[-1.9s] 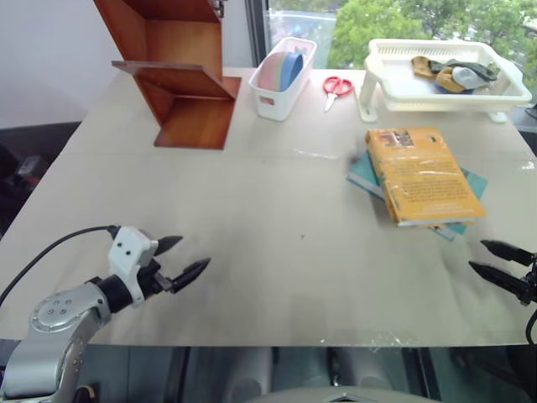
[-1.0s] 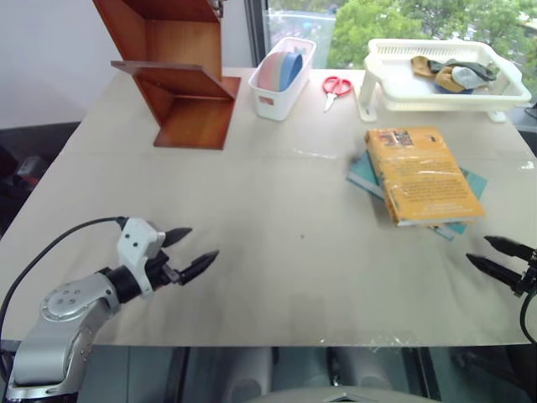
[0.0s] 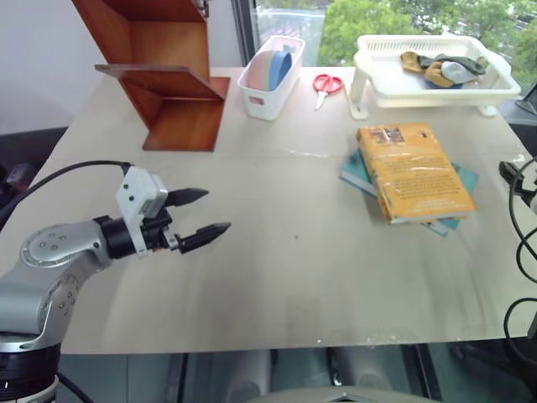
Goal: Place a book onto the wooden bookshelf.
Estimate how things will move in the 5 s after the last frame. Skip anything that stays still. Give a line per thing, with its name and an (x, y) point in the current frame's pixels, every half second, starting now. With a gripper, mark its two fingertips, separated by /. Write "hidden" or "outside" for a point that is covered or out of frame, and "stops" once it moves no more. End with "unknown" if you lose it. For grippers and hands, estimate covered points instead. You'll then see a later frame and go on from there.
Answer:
orange book: (413, 171) (401, 174) (389, 177) (365, 194) (345, 210) (346, 211) (344, 212) (324, 209) (305, 207) (307, 205) (309, 204)
teal book: (409, 178) (400, 180) (390, 183) (366, 197) (345, 211) (346, 212) (347, 211) (346, 211) (345, 212) (349, 212) (353, 212)
left gripper: (209, 191)/(232, 223) (202, 197)/(219, 237) (195, 203)/(207, 251) (194, 206)/(205, 254) (195, 208)/(206, 256) (194, 211)/(202, 259) (192, 213)/(201, 260) (190, 213)/(200, 259) (189, 215)/(201, 260) (205, 205)/(209, 235) (220, 195)/(218, 209)
right gripper: (508, 163)/(500, 165) (475, 167)/(466, 168) (441, 171)/(431, 171) (416, 180)/(402, 182) (403, 186)/(384, 191) (444, 161)/(423, 183) (398, 191)/(391, 225) (373, 185)/(369, 219) (353, 178)/(350, 212) (377, 179)/(372, 214) (401, 179)/(395, 217)

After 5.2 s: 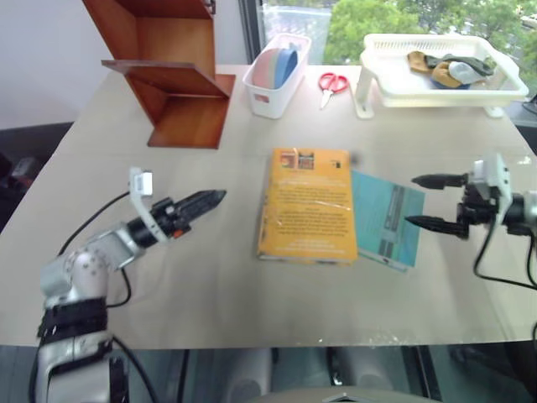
orange book: (310, 203) (312, 204) (317, 204) (322, 205) (323, 157) (323, 98) (289, 8) (207, 19) (170, 44) (168, 45) (165, 49)
left gripper: (227, 191)/(222, 199) (250, 187)/(245, 197) (269, 186)/(265, 199) (289, 185)/(285, 201) (285, 144)/(281, 154) (280, 88)/(276, 97) (267, 0)/(263, 3) outside (172, 58)/(168, 28) (169, 71)/(164, 18) (152, 72)/(148, 15)
right gripper: (411, 180)/(404, 218) (420, 194)/(415, 236) (428, 206)/(425, 251) (436, 218)/(435, 266) (457, 185)/(463, 229) (484, 144)/(499, 184) (523, 97)/(535, 137) outside (527, 77)/(535, 109) (526, 74)/(535, 106) (520, 81)/(535, 116)

